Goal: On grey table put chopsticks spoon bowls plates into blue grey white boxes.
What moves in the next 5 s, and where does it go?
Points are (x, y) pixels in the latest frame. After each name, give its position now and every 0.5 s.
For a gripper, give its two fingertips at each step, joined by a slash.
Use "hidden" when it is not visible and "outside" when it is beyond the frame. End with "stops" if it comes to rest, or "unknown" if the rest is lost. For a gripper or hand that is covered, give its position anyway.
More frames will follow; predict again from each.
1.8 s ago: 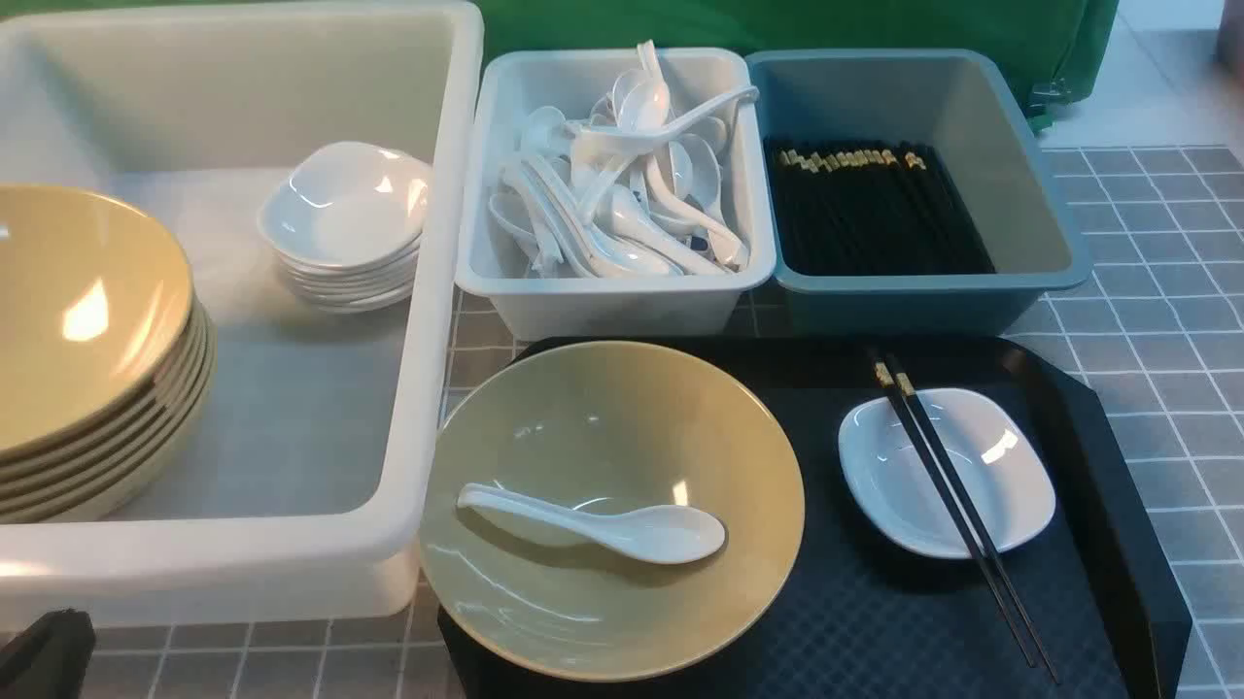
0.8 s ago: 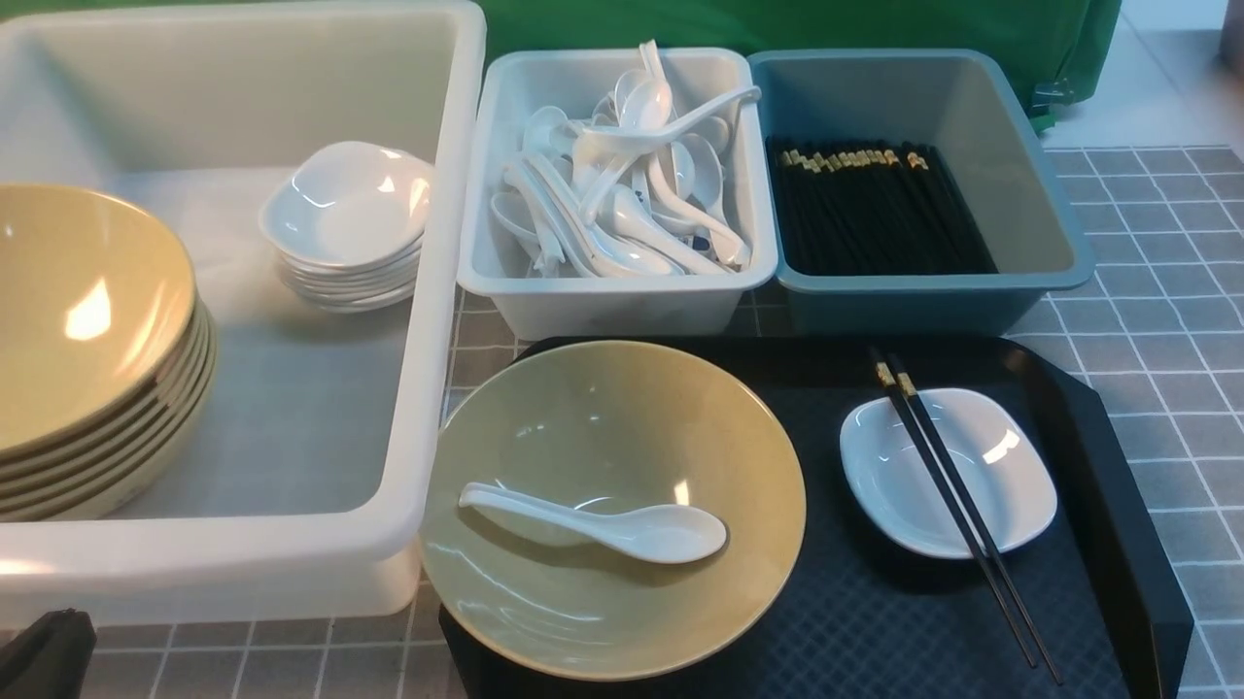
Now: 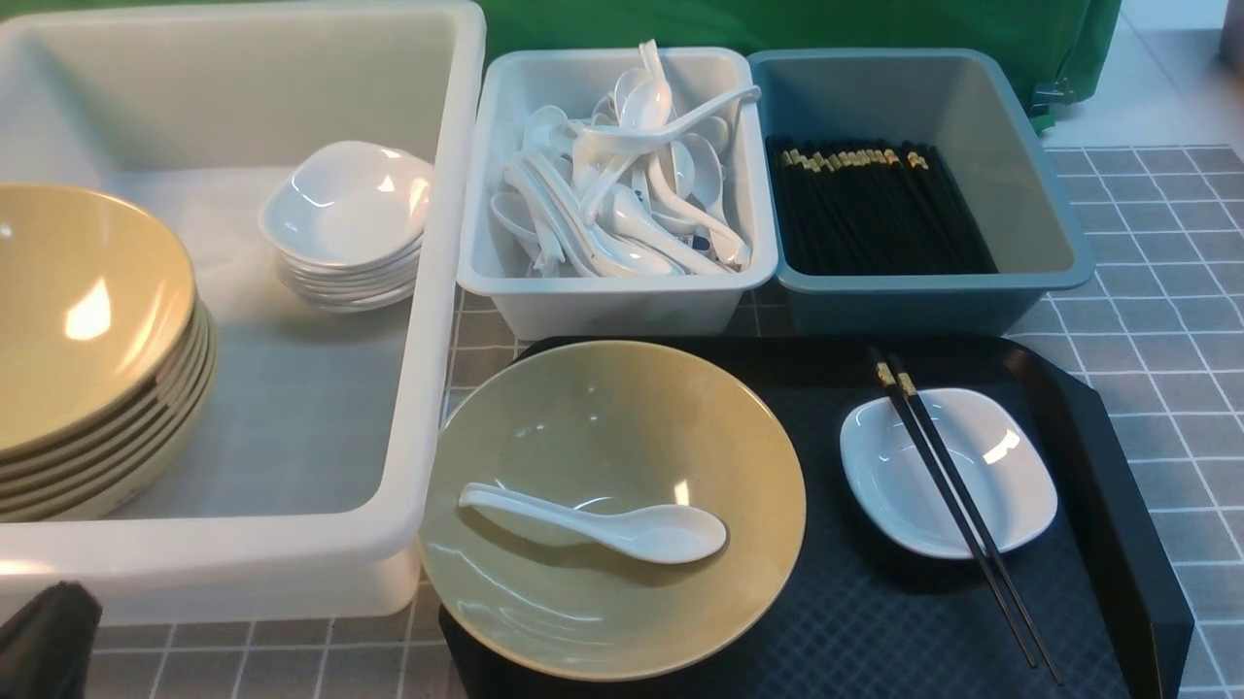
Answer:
black chopstick with gold band: (974, 515) (974, 515) (974, 515) (974, 515) (974, 515) (971, 511) (982, 495) (1005, 481) (1003, 483) (1016, 481) (1009, 290)
black chopstick with gold band: (952, 507) (952, 507) (952, 507) (952, 507) (952, 507) (953, 504) (916, 498) (854, 493) (846, 493) (827, 549) (802, 605)
robot's left gripper: (79, 607)/(79, 607) (95, 559)/(95, 559) (30, 442)/(30, 442) (238, 433)/(238, 433) (555, 465)/(555, 465) (546, 467)/(546, 467) (547, 468)/(547, 468) (611, 395)/(611, 395) (587, 424)/(587, 424) (577, 440)/(577, 440) (584, 428)/(584, 428)
robot's right gripper: outside outside outside (1123, 447)/(1127, 443) (943, 461)/(981, 442) (907, 482)/(958, 458) (934, 443)/(940, 440) (963, 362)/(967, 360) (977, 434)/(1032, 420) (945, 470)/(968, 465) (997, 323)/(1008, 319)

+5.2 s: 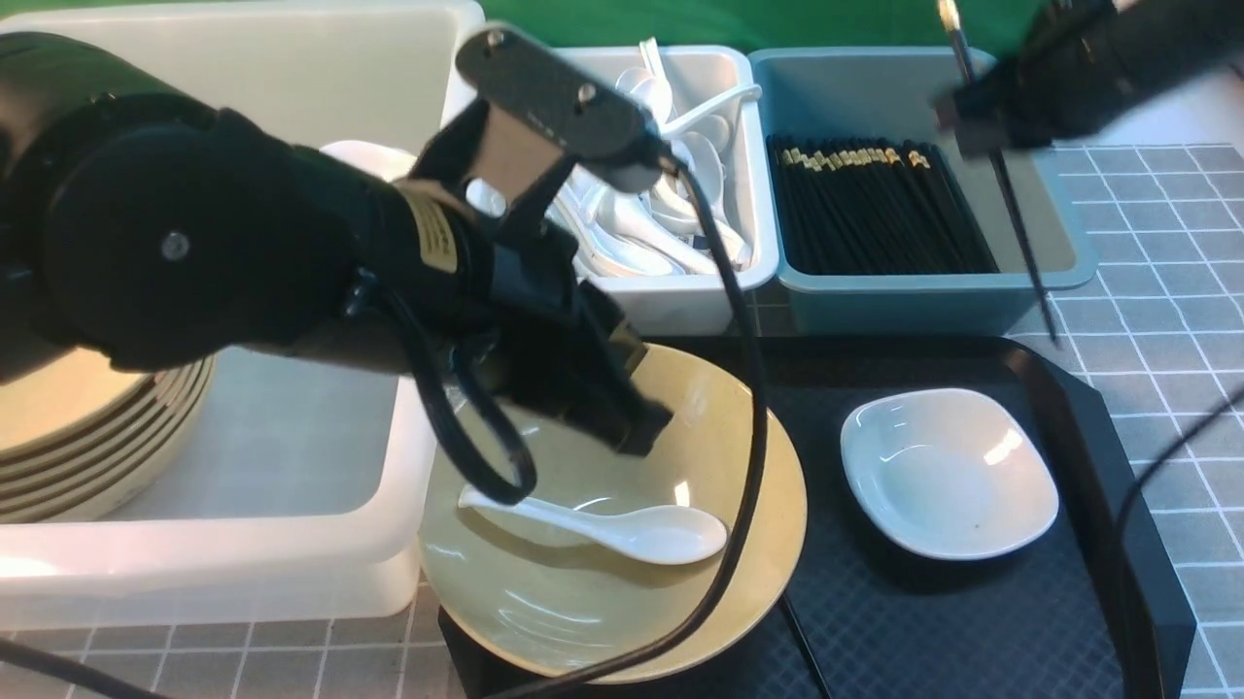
black chopstick with gold band: (999, 163) (896, 163) (898, 202) stops
black chopstick with gold band: (793, 617) (793, 617) (793, 617) (793, 617) (793, 617) (793, 617) (884, 480) (974, 343) (990, 211) (908, 132) (886, 210)
robot's left gripper: (627, 356)/(627, 356) (634, 348)/(634, 348) (388, 333)/(388, 333) (332, 509)/(332, 509) (367, 483)/(367, 483) (365, 484)/(365, 484) (364, 484)/(364, 484) (356, 471)/(356, 471) (407, 372)/(407, 372) (531, 214)/(531, 214) (404, 71)/(404, 71)
robot's right gripper: (961, 146)/(973, 144) (886, 84)/(925, 86) (907, 131)/(969, 112) (970, 600)/(1031, 562) (797, 674)/(852, 632) (811, 657)/(826, 646) (927, 668)/(932, 662) (1092, 607)/(1099, 602) (1032, 134)/(1040, 132) (897, 145)/(912, 144) (846, 129)/(895, 116)

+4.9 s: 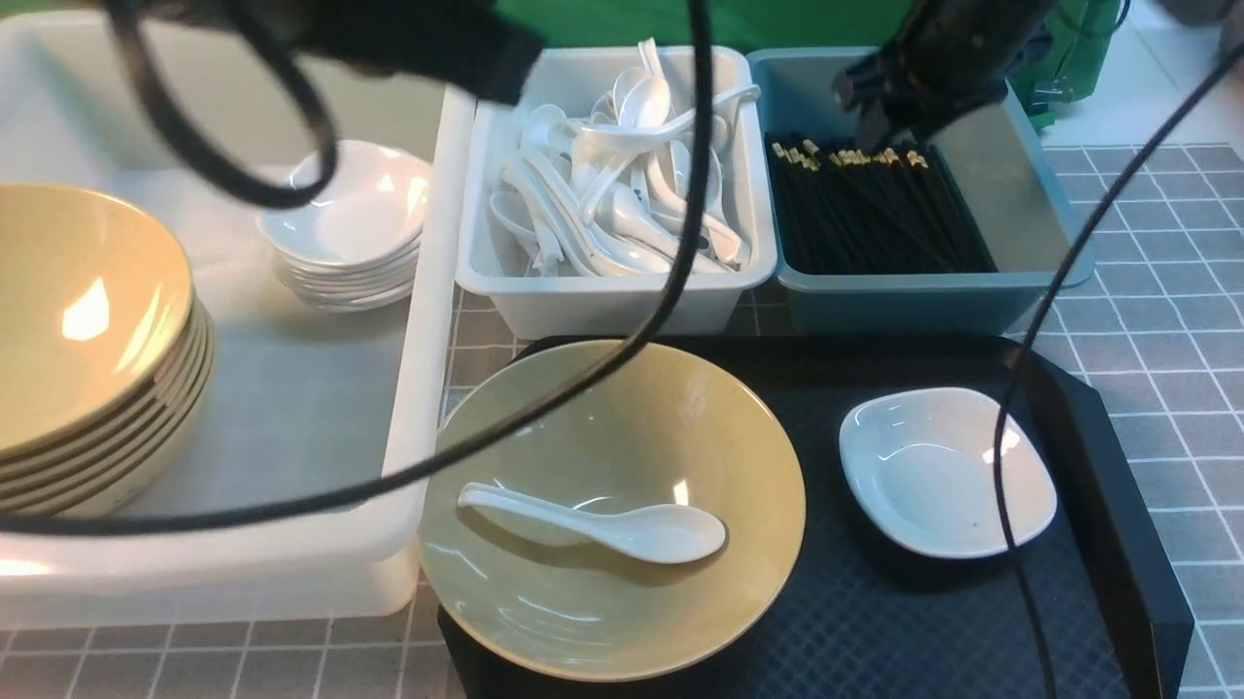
white soup spoon: (606, 526) (606, 526) (606, 526) (620, 518) (636, 105) (667, 159) (684, 190) (684, 190) (684, 190) (684, 190) hidden
large yellow bowl: (612, 511) (612, 511) (612, 511) (612, 511) (612, 511) (612, 511) (612, 511) (666, 506) (720, 502) (731, 444) (679, 305)
robot's left gripper: outside (245, 412)/(245, 412) (218, 543)/(218, 543) (225, 528)/(225, 528) (327, 406)/(327, 406) (465, 303)/(465, 303) (492, 225)/(492, 225) (594, 310)/(623, 346) (601, 329)/(638, 379) (655, 389)/(661, 395) (580, 163)/(583, 164)
robot's right gripper: (862, 148)/(910, 137) (727, 397)/(750, 345) (575, 547)/(579, 487) (571, 537)/(571, 512) (594, 90)/(612, 73) (628, 49)/(691, 38) (782, 8)/outside (1033, 310)/(1039, 303) (1035, 363)/(1042, 355) (1024, 342)/(1031, 334) (1010, 317)/(1017, 309)

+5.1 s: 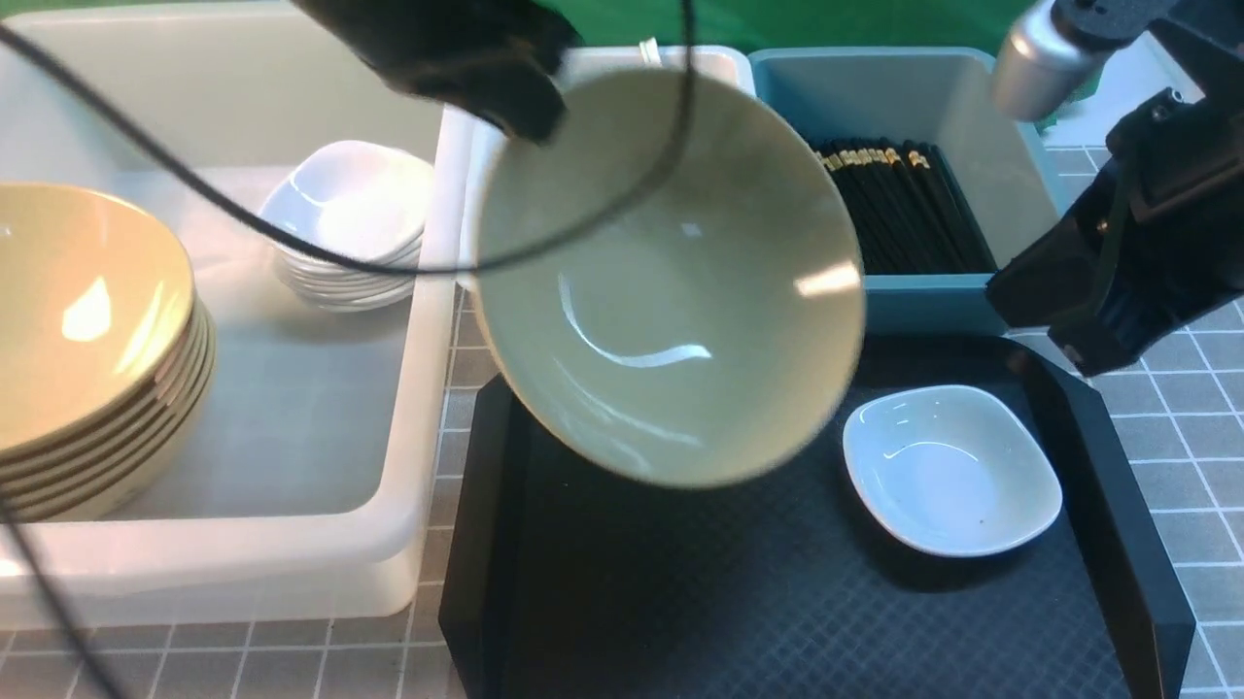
large yellow bowl: (669, 278) (82, 113) (4, 287) (1, 295) stops
small white dish: (952, 470) (952, 470) (952, 470) (952, 470) (952, 470) (904, 408) (783, 254) (662, 101) (300, 57) (344, 169) (344, 202)
robot's left gripper: (539, 115)/(543, 115) outside outside outside (537, 241)/(556, 247) (842, 370)/(912, 407) (874, 427)/(913, 450) (705, 90)/(708, 92) (205, 8)/(207, 8) (301, 144)/(315, 145) (195, 46)/(284, 66)
robot's right gripper: (1003, 309)/(1010, 301) (876, 16)/(884, 8) (868, 15)/(875, 5) (872, 28)/(880, 17) (1081, 208)/(1092, 200) outside outside (1041, 335)/(1050, 324) (692, 366)/(700, 352) (724, 360)/(733, 346) (735, 362)/(744, 348)

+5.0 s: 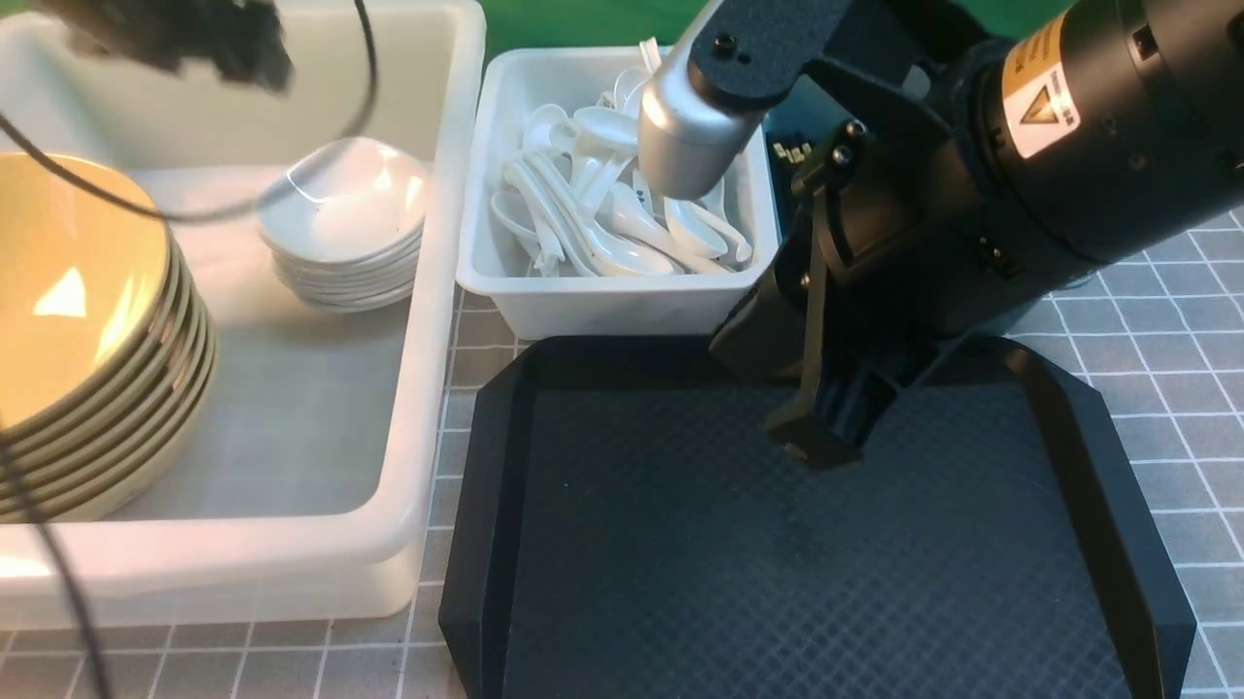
robot's left gripper: (195, 46)/(284, 66) outside outside outside outside outside outside outside outside (11, 548)/(12, 548) (76, 621)/(77, 621)
robot's right gripper: (735, 362)/(744, 348) (803, 301)/(814, 285) (1033, 320)/(1048, 298) (1123, 288)/(1141, 260) (1121, 296)/(1140, 268) outside outside stops

